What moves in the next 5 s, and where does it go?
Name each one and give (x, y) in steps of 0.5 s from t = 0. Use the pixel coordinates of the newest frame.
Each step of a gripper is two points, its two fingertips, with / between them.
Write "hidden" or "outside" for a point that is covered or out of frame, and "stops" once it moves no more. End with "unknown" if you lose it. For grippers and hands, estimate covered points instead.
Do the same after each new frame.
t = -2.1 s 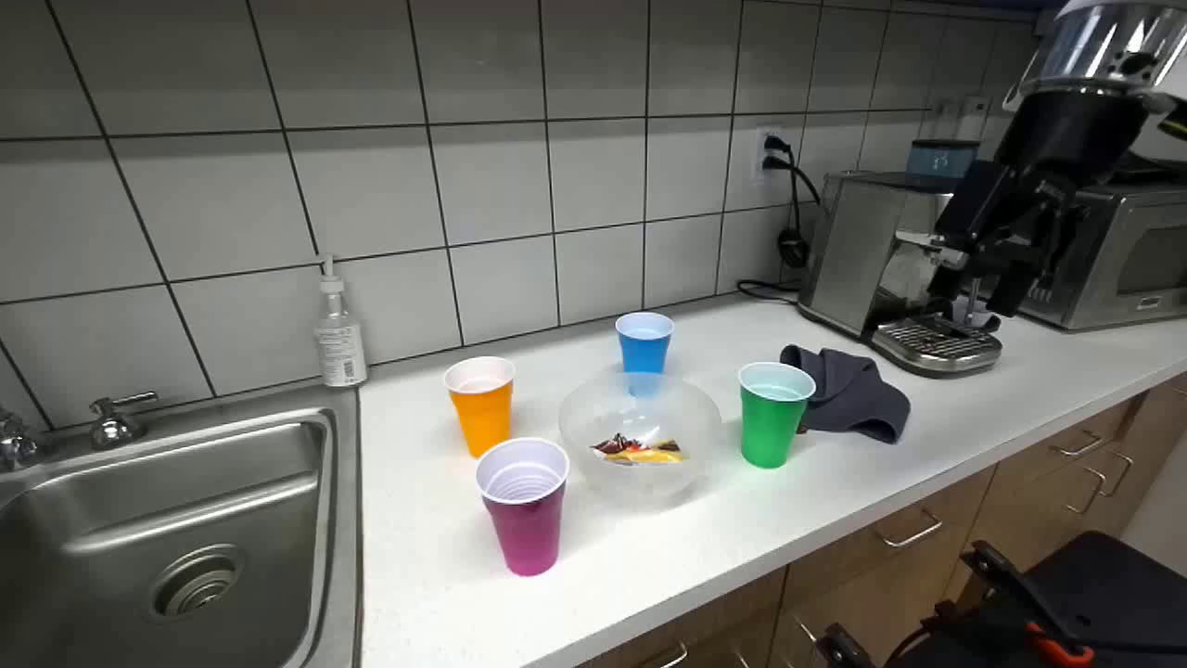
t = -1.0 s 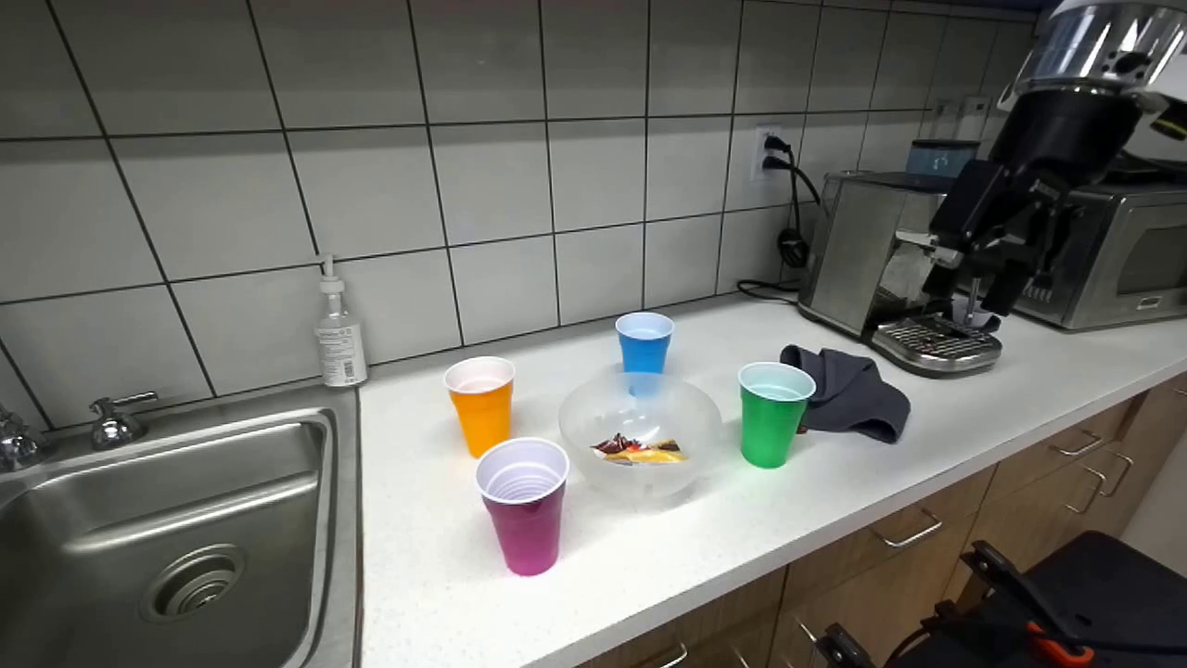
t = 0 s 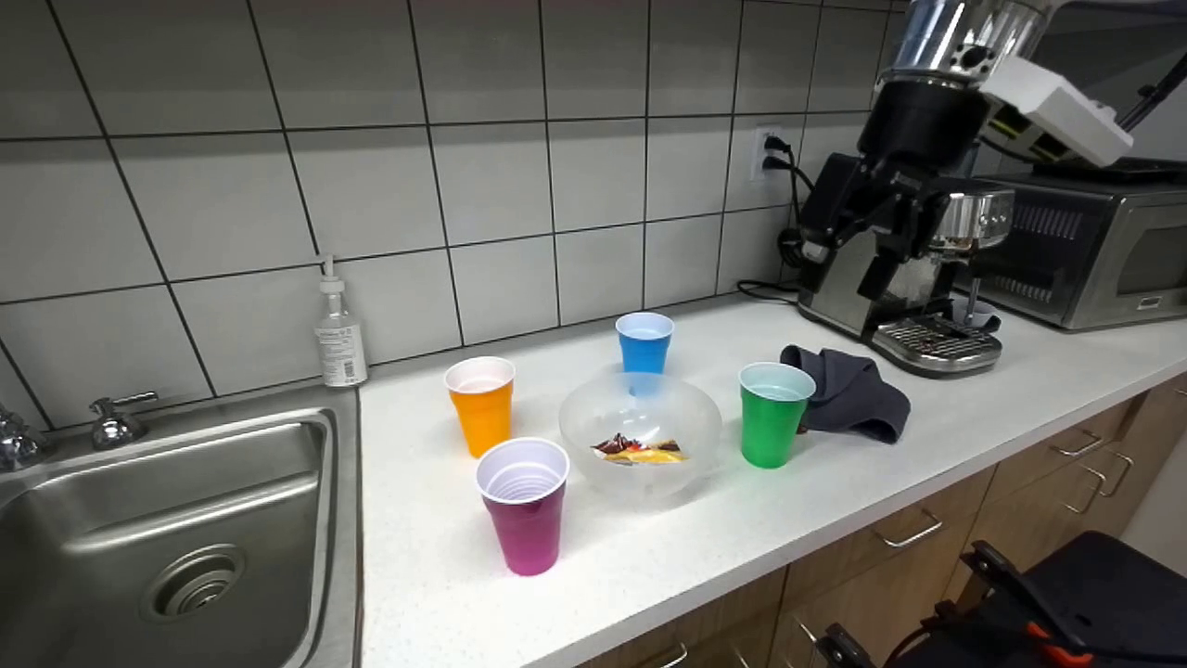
gripper: (864, 295)/(810, 290) (796, 311)/(731, 311) (738, 358)/(660, 362) (708, 410)/(626, 417) (700, 420)/(617, 428) (700, 420)/(617, 428) (678, 432)/(590, 436) (636, 448)/(545, 446) (623, 462)/(535, 463) (617, 469)/(530, 471) (596, 482)/(547, 483)

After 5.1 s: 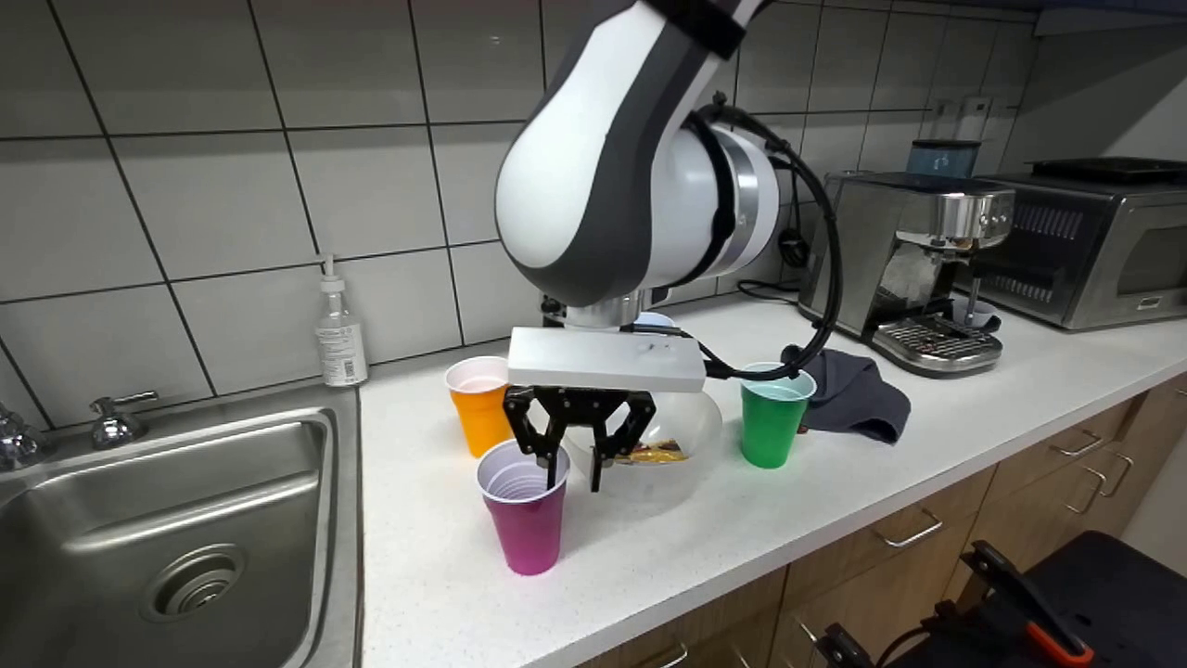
purple plastic cup: (525, 503) (528, 508) (528, 483) (527, 456) (541, 426) (596, 388) (646, 356) (690, 332) (734, 308) (759, 306) (775, 313)
gripper: (593, 483)/(551, 484) (573, 484)/(568, 484) (564, 480)/(560, 480) (554, 445)/(550, 446) (584, 394)/(579, 395) (637, 352)/(634, 352) (688, 326)/(684, 326) (726, 298)/(722, 298) (770, 277)/(767, 277) (798, 272)/(795, 272) (811, 282)/(808, 282)

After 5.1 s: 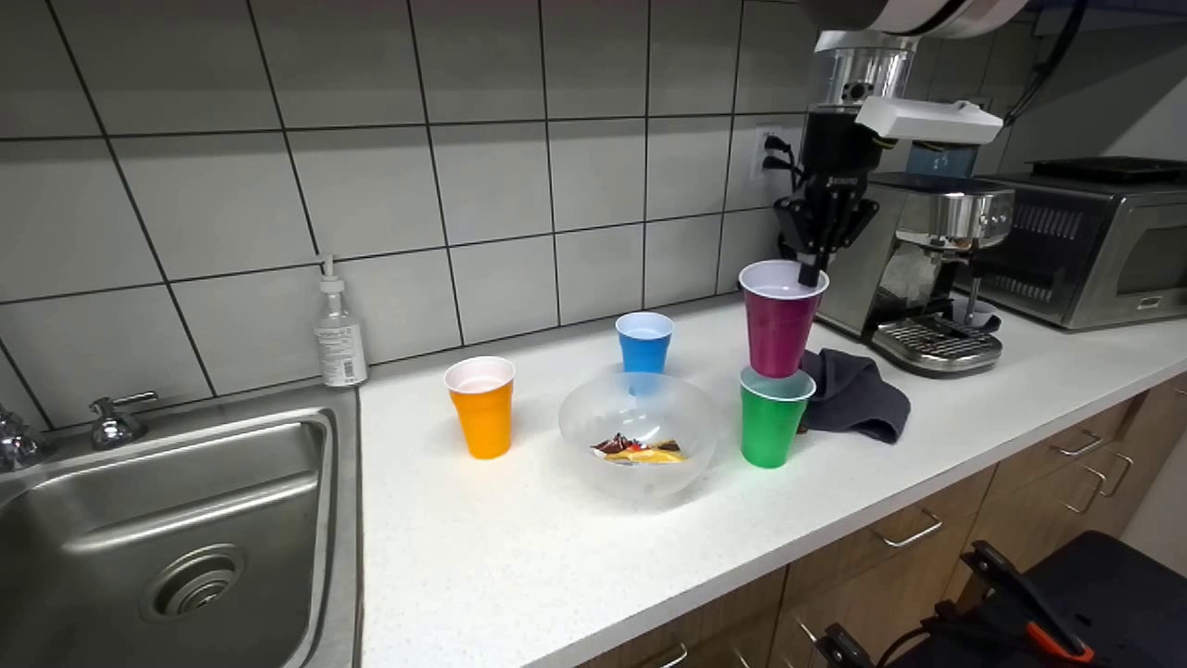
purple plastic cup: (779, 315) (783, 322) (780, 330) (777, 338) (775, 347) (775, 361) (776, 370) (775, 381) (774, 389) (773, 402) (773, 405)
gripper: (813, 284)/(810, 285) (817, 291)/(814, 292) (816, 300)/(813, 300) (809, 307)/(806, 308) (807, 318)/(804, 318) (807, 333)/(804, 333) (809, 343)/(806, 343) (806, 356)/(804, 356) (805, 363)/(802, 363) (813, 365)/(793, 367) (824, 351)/(778, 356)

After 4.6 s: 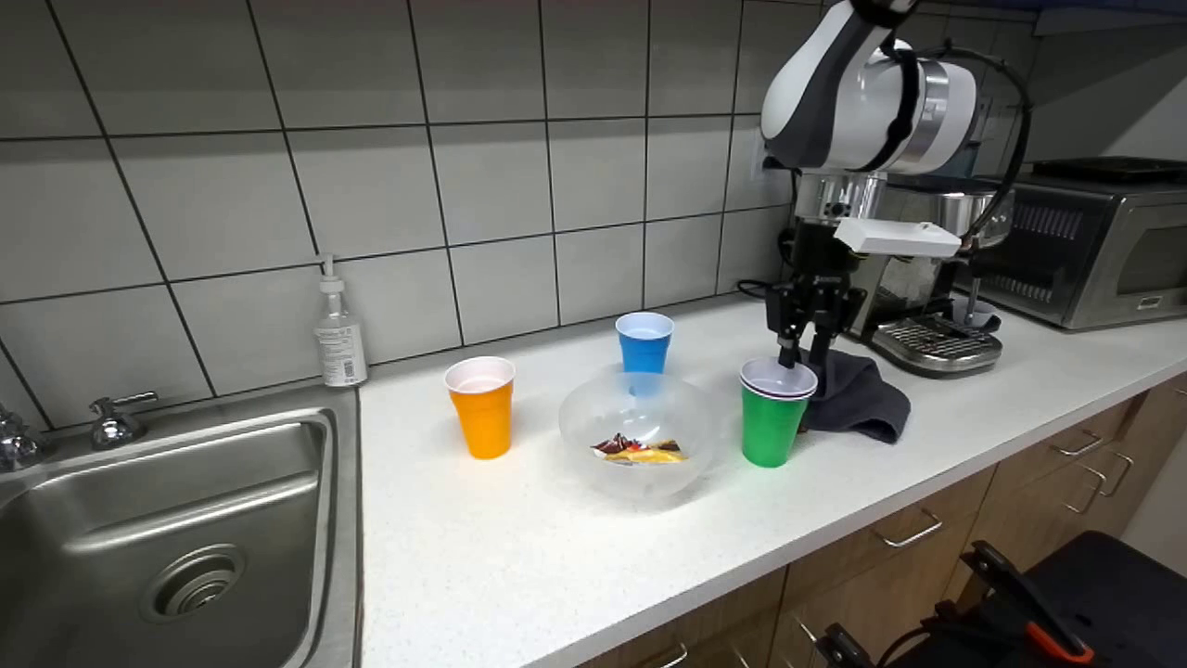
gripper: (815, 364)/(790, 367) (824, 346)/(776, 351) (818, 325)/(770, 329) (818, 324)/(769, 328) (818, 328)/(770, 332) (809, 325)/(757, 328) (780, 327)/(726, 328) (747, 328)/(691, 327) (722, 334)/(664, 330) (706, 337)/(649, 329) (702, 345)/(647, 335)

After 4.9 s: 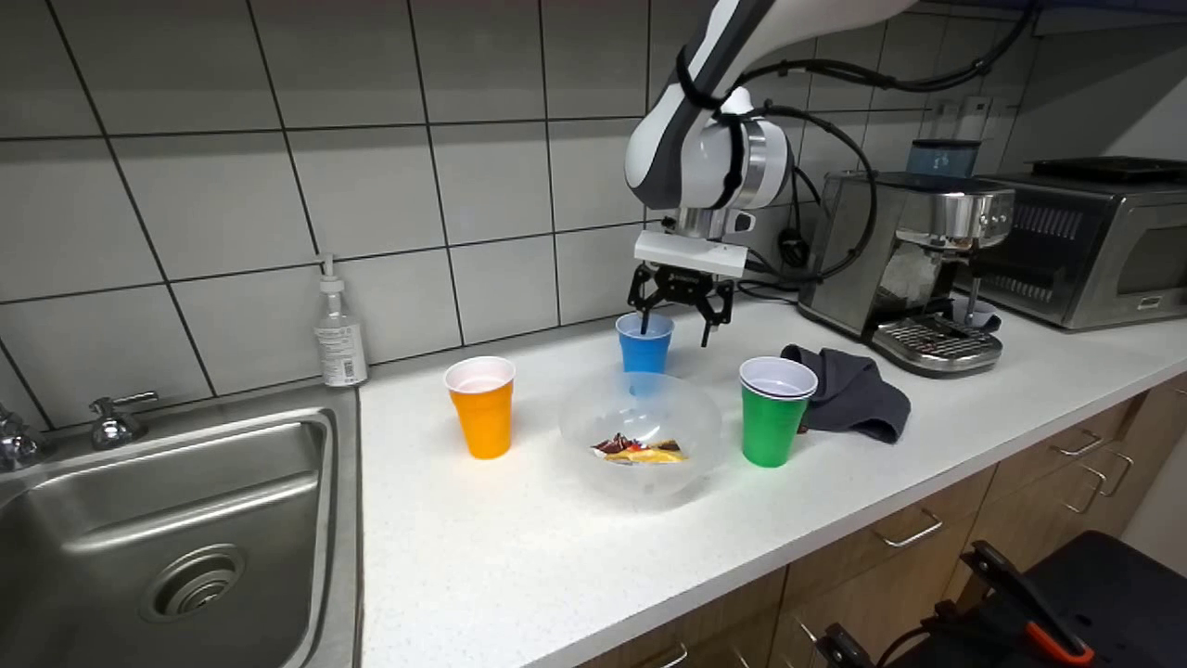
blue plastic cup: (644, 353) (644, 353) (644, 353) (644, 353) (647, 352) (655, 342) (667, 323) (690, 307) (718, 296) (736, 285) (748, 273)
gripper: (702, 344)/(647, 334) (702, 348)/(648, 339) (701, 350)/(648, 341) (685, 353)/(662, 349) (673, 348)/(671, 347) (675, 341)/(673, 341) (688, 320)/(686, 320) (719, 303)/(717, 303) (750, 292)/(748, 292) (768, 280)/(766, 279) (778, 268)/(776, 268)

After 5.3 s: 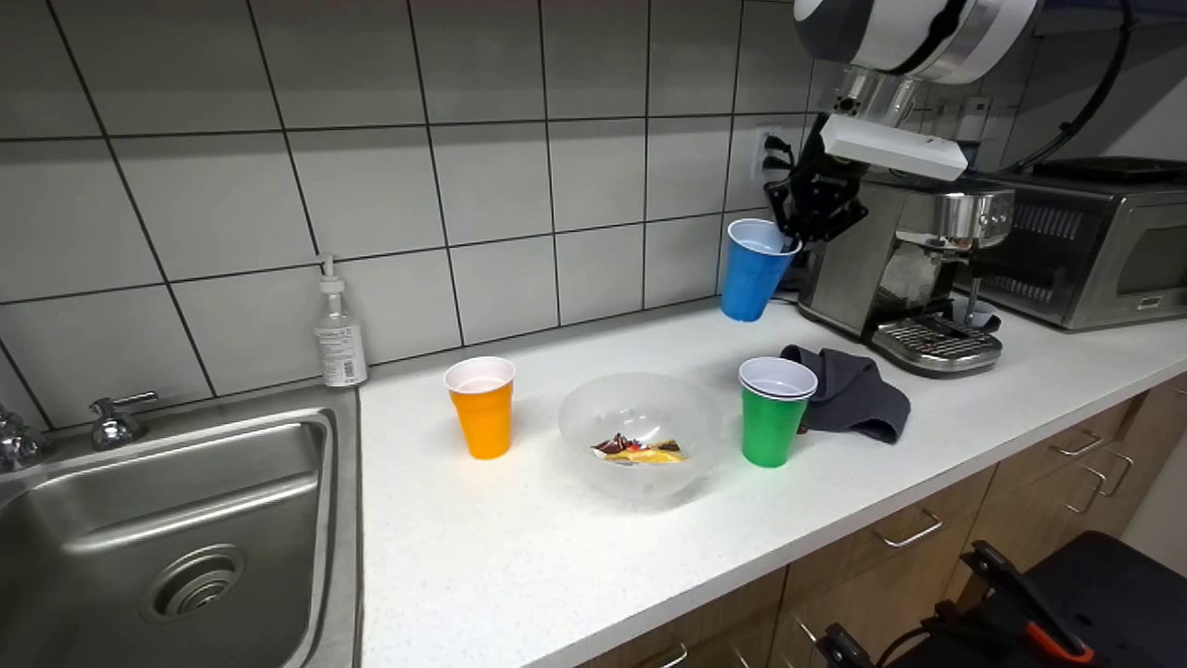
blue plastic cup: (755, 267) (772, 266) (790, 273) (795, 283) (792, 299) (793, 306) (793, 314) (791, 320) (788, 324) (786, 330) (785, 338)
gripper: (788, 263)/(786, 263) (813, 259)/(810, 259) (829, 265)/(826, 264) (834, 272)/(831, 272) (830, 287)/(828, 287) (830, 299)/(827, 298) (831, 304)/(829, 303) (827, 306)/(825, 306) (823, 309)/(821, 309) (821, 316)/(819, 316) (818, 324)/(816, 324)

